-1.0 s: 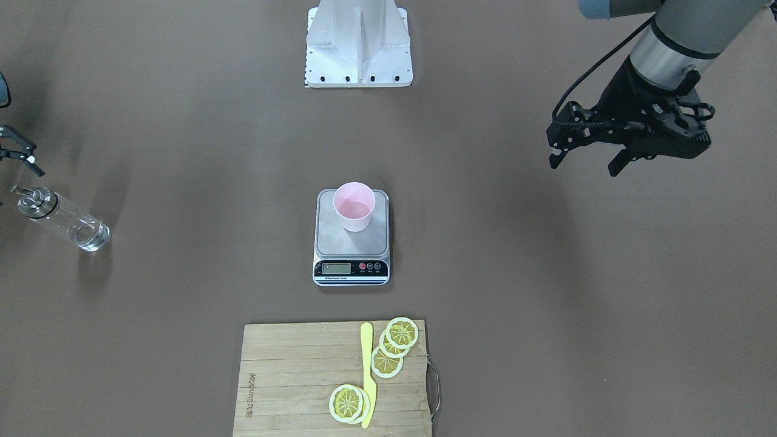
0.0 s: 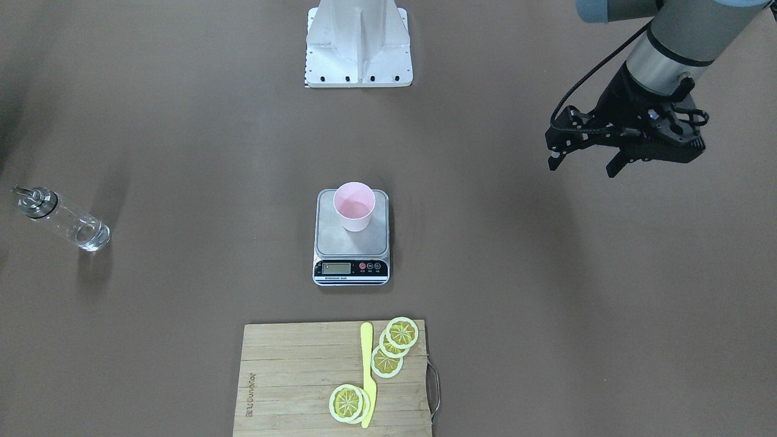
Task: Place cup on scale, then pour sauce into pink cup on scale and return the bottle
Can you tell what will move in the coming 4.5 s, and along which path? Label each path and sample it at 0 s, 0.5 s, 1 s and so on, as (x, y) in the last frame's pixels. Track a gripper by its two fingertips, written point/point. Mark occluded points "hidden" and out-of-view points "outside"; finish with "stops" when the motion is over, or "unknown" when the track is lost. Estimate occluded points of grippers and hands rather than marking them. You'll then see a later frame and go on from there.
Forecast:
robot's left gripper: (606, 173)/(553, 166) (626, 179)/(573, 171) (693, 189)/(637, 178) (734, 191)/(678, 182) (762, 186)/(707, 182) outside/(739, 177) outside outside outside outside

